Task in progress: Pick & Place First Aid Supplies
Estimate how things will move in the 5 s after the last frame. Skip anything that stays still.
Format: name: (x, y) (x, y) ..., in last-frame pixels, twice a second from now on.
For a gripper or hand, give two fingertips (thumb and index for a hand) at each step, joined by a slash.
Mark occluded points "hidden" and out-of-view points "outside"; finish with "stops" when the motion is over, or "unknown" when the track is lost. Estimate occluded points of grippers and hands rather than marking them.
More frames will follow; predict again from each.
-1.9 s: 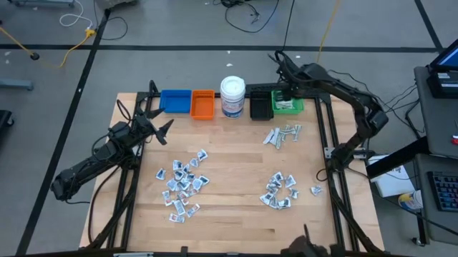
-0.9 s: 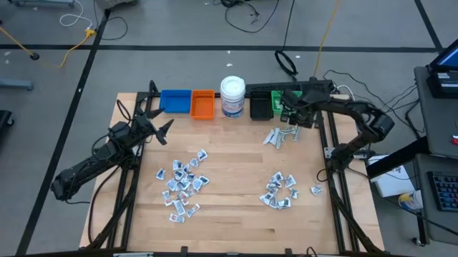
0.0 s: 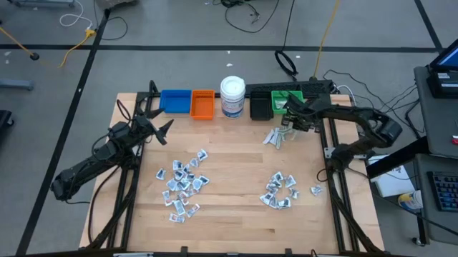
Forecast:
long white sachet: (296, 133) (294, 135) (291, 117) (288, 104) (288, 104) (288, 105) (288, 105) hidden hidden hidden (288, 105)
robot's right gripper: (297, 127)/(297, 127) (291, 129)/(291, 129) (290, 115)/(290, 115) (287, 92)/(287, 92) (286, 93)/(290, 90) (282, 93)/(288, 87) (279, 99)/(285, 94) (280, 114)/(286, 109) (284, 121)/(289, 115) (289, 132)/(292, 125) (287, 134)/(288, 127)

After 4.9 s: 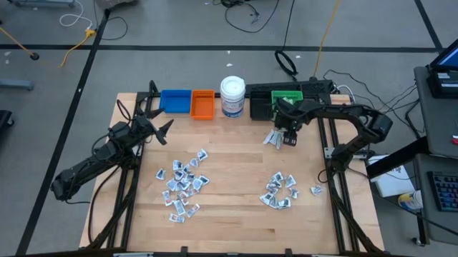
long white sachet: (284, 131) (286, 130) (287, 129) hidden (284, 102) (285, 102) (285, 102) (285, 102) hidden (285, 102) hidden
robot's right gripper: (287, 135)/(288, 127) (291, 135)/(291, 135) (299, 131)/(299, 131) (290, 113)/(290, 113) (288, 98)/(288, 98) (288, 101)/(289, 97) (293, 102)/(300, 100) (287, 113)/(294, 113) (283, 128)/(289, 129) (283, 131)/(287, 131) (289, 132)/(289, 132)

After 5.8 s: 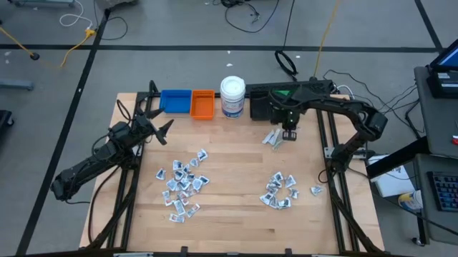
long white sachet: (282, 134) (282, 118) (283, 106) (283, 105) (283, 104) hidden (283, 104) (283, 104) (283, 104) hidden hidden
long white sachet: (278, 143) (278, 143) (278, 143) (278, 143) (278, 143) (278, 143) (278, 143) (279, 143) (280, 142) (281, 134) (282, 122)
robot's right gripper: (287, 127)/(287, 127) (283, 103)/(283, 102) (281, 100)/(281, 100) (281, 103)/(281, 98) (283, 107)/(284, 101) (281, 122)/(280, 116) (282, 143)/(280, 137) (280, 143)/(279, 138) (282, 142)/(281, 142) (287, 135)/(287, 135) (288, 105)/(288, 105)

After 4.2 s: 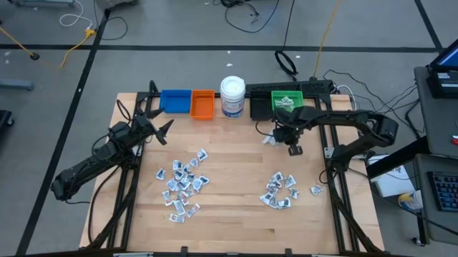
long white sachet: (281, 141) (281, 129) (282, 118) (284, 107) hidden hidden hidden hidden hidden (285, 104) hidden
human hand: outside outside outside (315, 245)/(320, 233) (316, 249)/(320, 238) (317, 254)/(320, 243) outside outside outside outside outside
robot's right gripper: (285, 142)/(285, 142) (287, 129)/(287, 129) (286, 95)/(286, 95) (286, 98)/(286, 98) (288, 99)/(289, 94) (286, 109)/(286, 104) (283, 119)/(281, 114) (277, 131)/(274, 127) (278, 134)/(275, 129) (278, 136)/(278, 136) (291, 141)/(291, 141)

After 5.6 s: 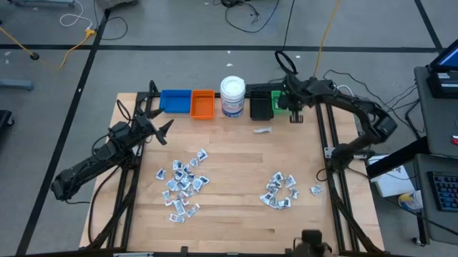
long white sachet: (263, 130) (263, 130) (263, 130) (263, 130) (263, 130) (263, 130) (263, 130) (265, 129) (275, 127) (283, 125) hidden
human hand: outside outside (319, 246)/(325, 234) (321, 256)/(326, 244) outside outside outside outside outside outside (317, 252)/(323, 242)
robot's right gripper: (290, 104)/(290, 104) (290, 99)/(290, 99) (290, 100)/(291, 96) (288, 111)/(289, 105) (281, 123)/(281, 117) (267, 129)/(266, 123) (264, 131)/(264, 125) (268, 130)/(268, 130) (281, 128)/(281, 128) (290, 114)/(290, 114) (288, 96)/(288, 96)

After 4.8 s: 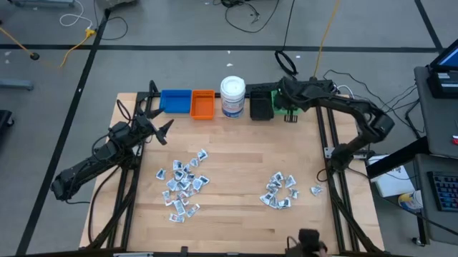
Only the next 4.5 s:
human hand: (316, 256)/(323, 248) (320, 250)/(326, 237) (324, 255)/(332, 243) outside outside outside outside outside outside outside
robot's right gripper: (287, 101)/(287, 101) (288, 98)/(288, 96) (292, 100)/(296, 93) (291, 115)/(298, 113) (285, 132)/(293, 132) (283, 163)/(290, 160) (299, 186)/(307, 184) (311, 191)/(318, 190) (310, 190)/(316, 189) (313, 190)/(314, 190)

